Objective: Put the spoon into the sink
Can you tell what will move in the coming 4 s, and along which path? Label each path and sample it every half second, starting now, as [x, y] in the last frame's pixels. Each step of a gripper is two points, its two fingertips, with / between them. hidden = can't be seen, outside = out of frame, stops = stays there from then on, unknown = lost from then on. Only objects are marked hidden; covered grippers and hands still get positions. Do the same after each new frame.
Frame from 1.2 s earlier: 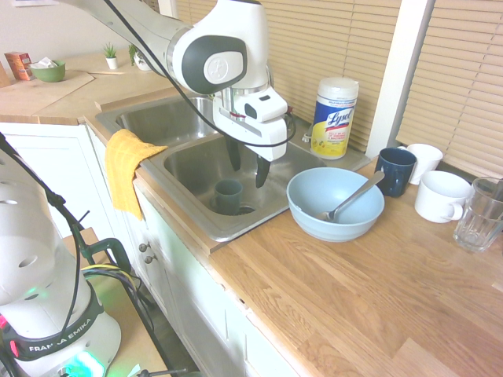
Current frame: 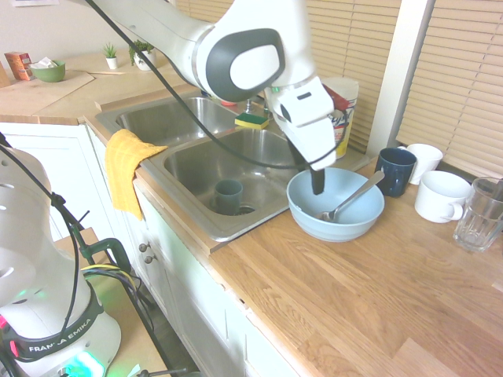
metal spoon: [351, 198] [351, 198] [351, 198] [349, 198] [345, 196] [343, 195] [313, 173] [283, 151] [265, 138]
robot gripper: [302, 173]/[317, 194] [318, 187]/[332, 207] [333, 200]/[347, 221] [337, 208]/[344, 218] [340, 211]/[343, 214] [338, 210]/[342, 213] [310, 184]/[313, 188] [282, 159]/[285, 162] [265, 144]/[268, 147]

